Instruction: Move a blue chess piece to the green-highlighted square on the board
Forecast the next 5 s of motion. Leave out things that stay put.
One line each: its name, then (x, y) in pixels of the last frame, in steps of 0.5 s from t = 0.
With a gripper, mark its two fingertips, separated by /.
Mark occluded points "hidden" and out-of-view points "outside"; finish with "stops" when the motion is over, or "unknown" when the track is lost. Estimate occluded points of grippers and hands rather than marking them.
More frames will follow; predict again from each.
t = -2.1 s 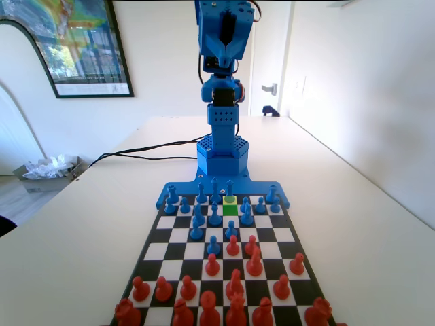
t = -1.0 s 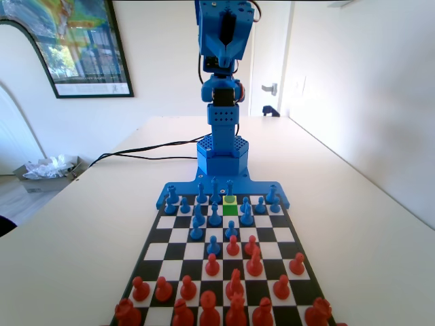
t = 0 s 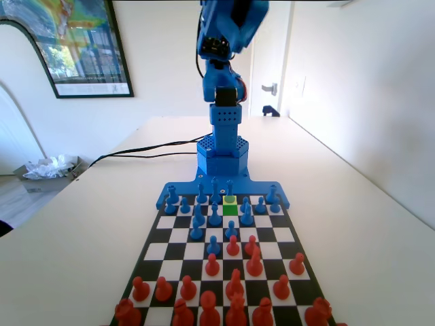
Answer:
gripper: (237, 77)/(238, 77) (242, 122)/(242, 122) (240, 163)/(240, 163) (242, 182)/(243, 177) (237, 188)/(238, 183) (236, 193)/(236, 188) (234, 198)/(235, 192) (232, 199)/(233, 194) (231, 203)/(232, 198) (231, 205)/(232, 200) (231, 206)/(231, 204)

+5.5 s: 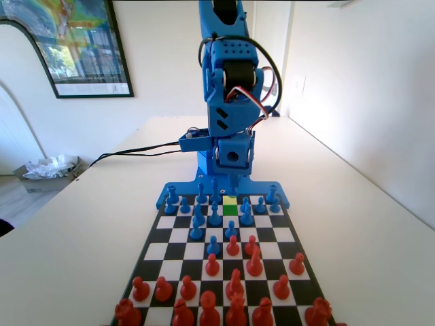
blue chess queen: (232, 187) (232, 190) (232, 195) (230, 199) (230, 201) stops
gripper: (234, 201)/(234, 199) (233, 205)/(234, 202) (234, 210)/(235, 207) (231, 213)/(232, 210) (231, 217)/(233, 215) (230, 221)/(232, 216) (231, 215)/(235, 207) (239, 198)/(239, 197) (254, 177)/(254, 176) (241, 120)/(241, 120) (228, 88)/(228, 88)

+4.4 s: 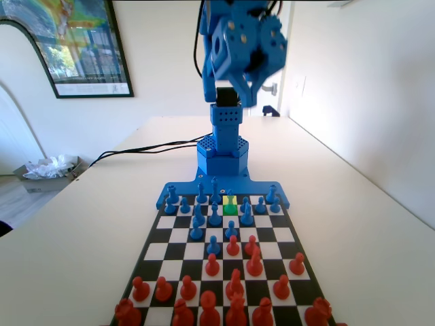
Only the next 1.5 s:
gripper: (245, 132)/(245, 132) (231, 89)/(232, 89) (224, 88)/(224, 88) (216, 84)/(217, 84)

